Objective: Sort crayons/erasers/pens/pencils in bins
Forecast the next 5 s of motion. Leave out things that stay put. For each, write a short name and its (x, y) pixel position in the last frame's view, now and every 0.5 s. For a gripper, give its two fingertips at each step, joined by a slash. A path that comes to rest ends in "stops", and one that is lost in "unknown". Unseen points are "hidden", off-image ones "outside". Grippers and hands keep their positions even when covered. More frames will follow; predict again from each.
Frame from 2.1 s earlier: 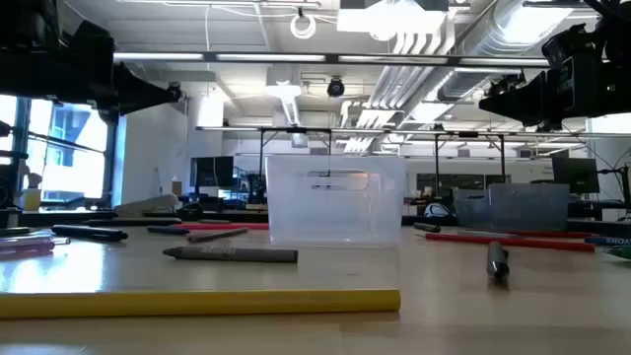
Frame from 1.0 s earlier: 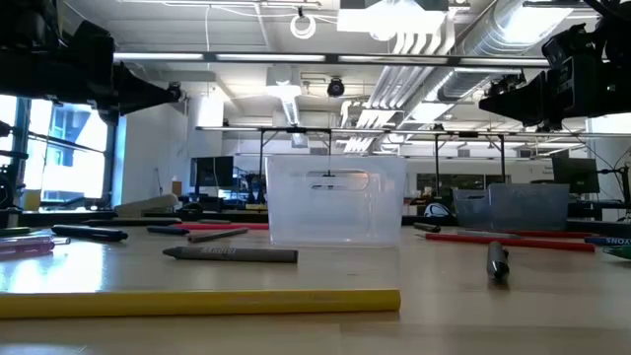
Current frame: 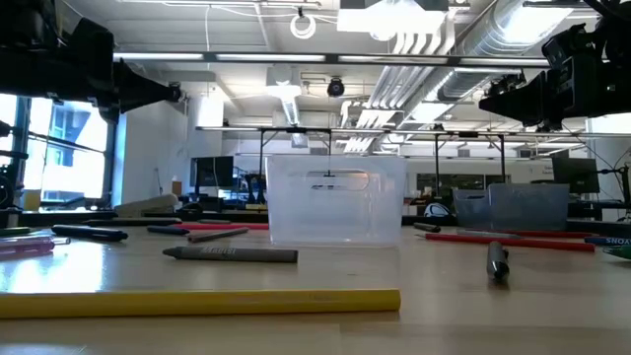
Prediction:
black pen: (90, 233) (90, 233) (90, 233) (90, 233) (90, 233) (90, 233) (90, 233) (90, 233) (91, 233) (81, 231) (68, 228)
robot's left gripper: (173, 93)/(173, 93) (171, 72)/(171, 72) (170, 55)/(170, 55) (191, 68)/(191, 68) (203, 96)/(203, 96) (192, 120)/(192, 120) (163, 156)/(163, 156) (144, 198)/(144, 198) (132, 228)/(118, 231) (128, 242)/(113, 246) (126, 239)/(124, 239)

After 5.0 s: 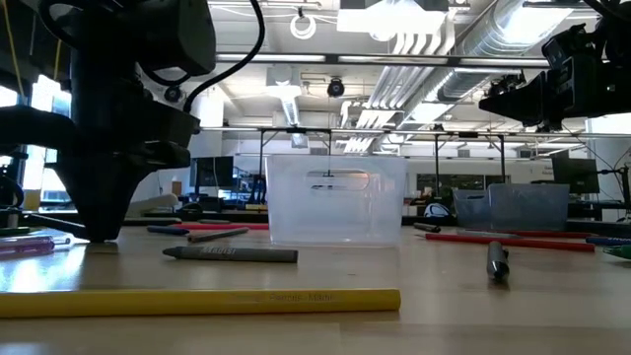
black pen: (68, 228) (130, 190) (192, 152) (250, 127) (302, 118) (331, 168) (326, 200) (314, 217) (313, 222) (316, 225) (318, 228)
clear plastic bin: (336, 200) (336, 200) (336, 200) (336, 200) (336, 200) (336, 200) (314, 200) (309, 200) stops
robot's left gripper: (126, 239)/(124, 239) (161, 208)/(159, 208) (242, 131)/(241, 131) (313, 83)/(314, 82) (346, 92)/(347, 91) (367, 133)/(368, 132) (357, 173)/(359, 172) (352, 174)/(358, 169) (352, 117)/(353, 116) (331, 83)/(331, 83) (294, 75)/(294, 75)

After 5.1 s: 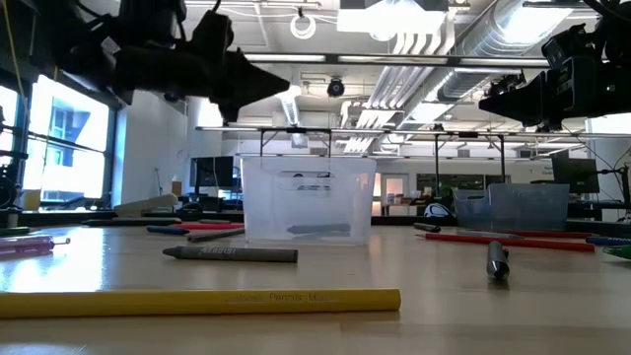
red pencil: (507, 242) (507, 242) (507, 242) (507, 242) (507, 242) (507, 242) (507, 242) (507, 242) (508, 242) (476, 213) (422, 165)
robot's left gripper: (287, 85)/(287, 85) (247, 89)/(247, 89) (232, 96)/(232, 96) (241, 79)/(241, 79) (241, 79)/(241, 79) (241, 80)/(241, 80) (243, 90)/(243, 90) stops
robot's right gripper: (479, 108)/(479, 108) (479, 107)/(479, 107) (478, 89)/(478, 89) (475, 126)/(475, 126) (474, 148)/(474, 148) (508, 175)/(508, 176) (514, 220)/(525, 221) (509, 246)/(518, 245) (511, 248)/(513, 248) (501, 219)/(503, 219) (445, 142)/(446, 142)

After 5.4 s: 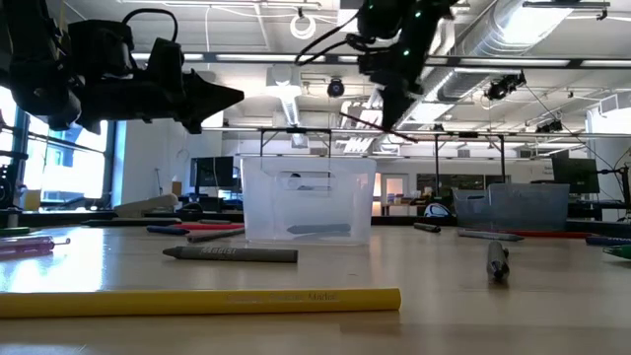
robot's right gripper: (383, 131)/(383, 131) (331, 169)/(331, 169) (333, 201)/(333, 201) (332, 210)/(333, 210) (343, 197)/(345, 197) (327, 144)/(327, 144) (302, 151)/(302, 151) (358, 116)/(358, 116) (405, 80)/(405, 80) (423, 121)/(423, 121) (444, 145)/(444, 145)

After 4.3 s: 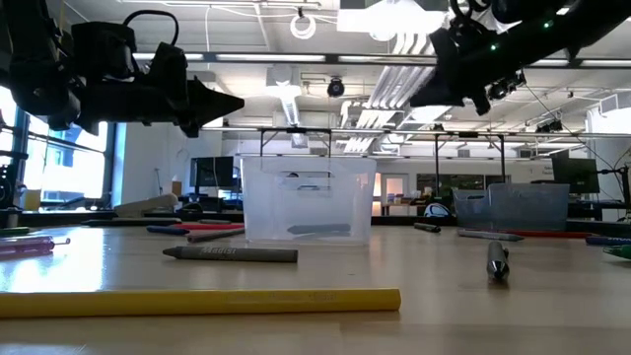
light gray crayon: (490, 236) (490, 236) (490, 236) (490, 236) (490, 236) (490, 236) (490, 234) (486, 209) (496, 144) (500, 168) (497, 199)
robot's right gripper: (410, 104)/(410, 104) (442, 141)/(442, 141) (442, 153)/(442, 153) (455, 176)/(457, 177) (487, 220)/(501, 218) (475, 225)/(484, 224) (484, 244)/(490, 244) (474, 215)/(476, 216) (487, 138)/(488, 138) (496, 172)/(498, 171) (493, 196)/(495, 196)

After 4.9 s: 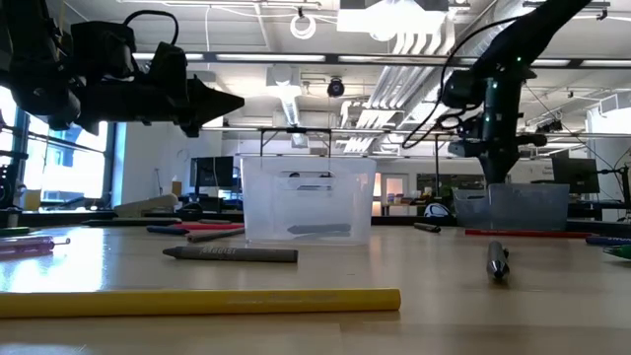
light gray crayon: (499, 193) (491, 215) hidden hidden hidden hidden hidden hidden hidden hidden hidden
blue crayon: (168, 230) (168, 230) (168, 230) (168, 230) (168, 230) (168, 230) (168, 230) (168, 230) (166, 230) (151, 227) (180, 184)
robot's left gripper: (243, 101)/(243, 101) (243, 101)/(243, 101) (243, 101)/(243, 101) (243, 103)/(243, 103) (271, 101)/(271, 101) (232, 122)/(232, 122) (167, 179)/(167, 179) (172, 221)/(165, 222) (173, 232)/(164, 234) (157, 234)/(157, 234) (173, 188)/(172, 188)
robot's right gripper: (492, 188)/(494, 188) (492, 210)/(493, 210) (489, 207)/(497, 205) (450, 156)/(451, 156) (425, 129)/(425, 129) (428, 107)/(428, 107) (430, 108)/(430, 108) stops

